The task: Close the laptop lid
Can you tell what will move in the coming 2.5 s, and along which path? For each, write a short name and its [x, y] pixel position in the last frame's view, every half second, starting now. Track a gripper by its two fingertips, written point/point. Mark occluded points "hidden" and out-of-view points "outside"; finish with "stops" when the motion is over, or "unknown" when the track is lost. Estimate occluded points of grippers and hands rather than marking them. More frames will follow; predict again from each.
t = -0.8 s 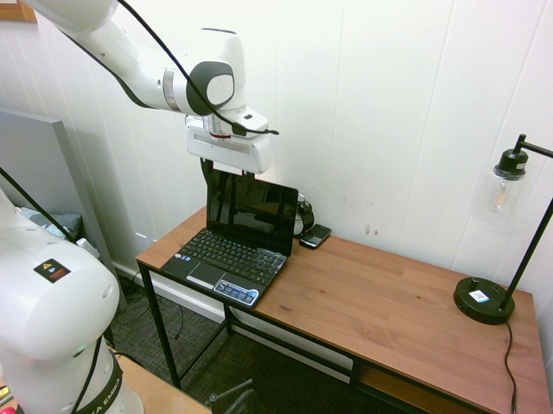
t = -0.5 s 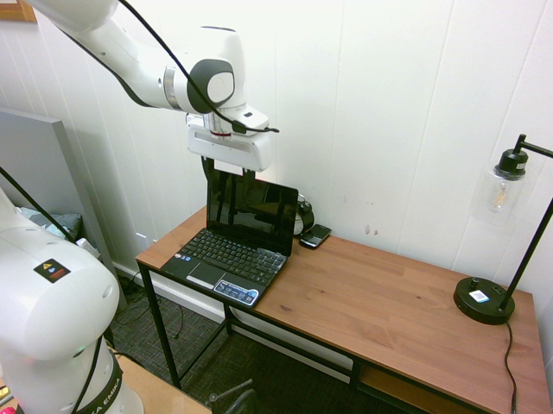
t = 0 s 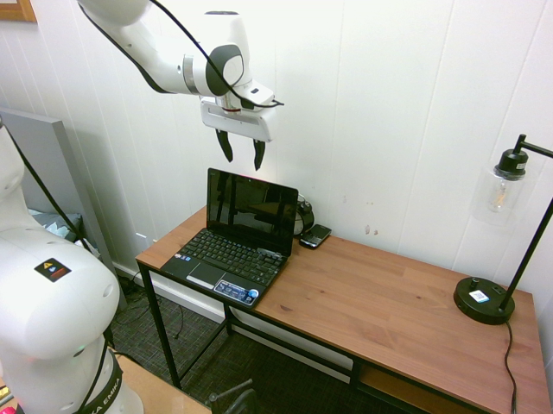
gripper: [257, 168]/[232, 160] [267, 170]/[245, 163] [264, 179]/[251, 175] [256, 184]/[253, 183] [249, 192]/[249, 192] [238, 218]/[238, 218]

